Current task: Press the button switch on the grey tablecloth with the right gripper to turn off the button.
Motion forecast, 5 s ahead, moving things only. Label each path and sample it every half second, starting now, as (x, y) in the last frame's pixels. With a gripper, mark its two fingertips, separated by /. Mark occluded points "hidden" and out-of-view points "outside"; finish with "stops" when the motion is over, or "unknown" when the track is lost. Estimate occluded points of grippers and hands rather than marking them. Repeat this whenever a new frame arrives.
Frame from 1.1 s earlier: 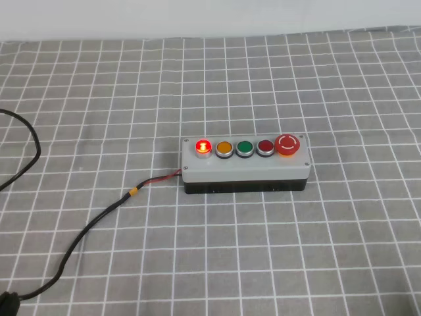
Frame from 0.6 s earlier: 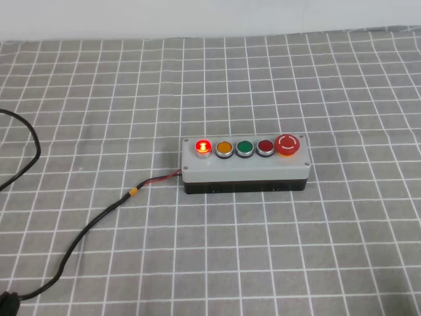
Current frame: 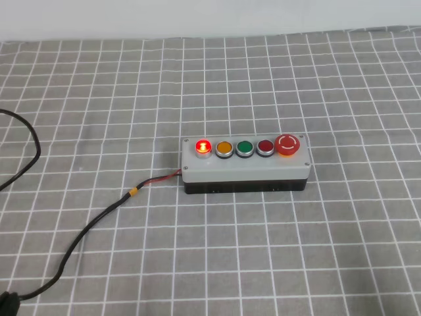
right black gripper: outside outside outside outside outside outside (202, 128)/(196, 117) (187, 147)/(182, 137) (182, 146)/(177, 137) (198, 102)/(193, 93) (288, 31)/(280, 16)

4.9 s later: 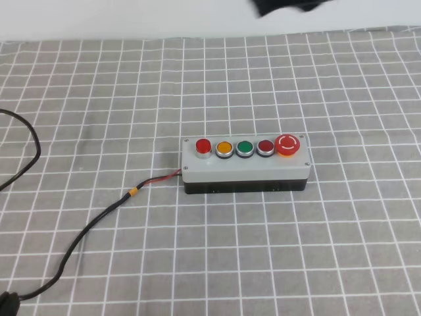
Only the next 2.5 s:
right black gripper: (261, 14)/(253, 1) (397, 102)/(388, 75) outside (420, 182)/(417, 166) outside outside

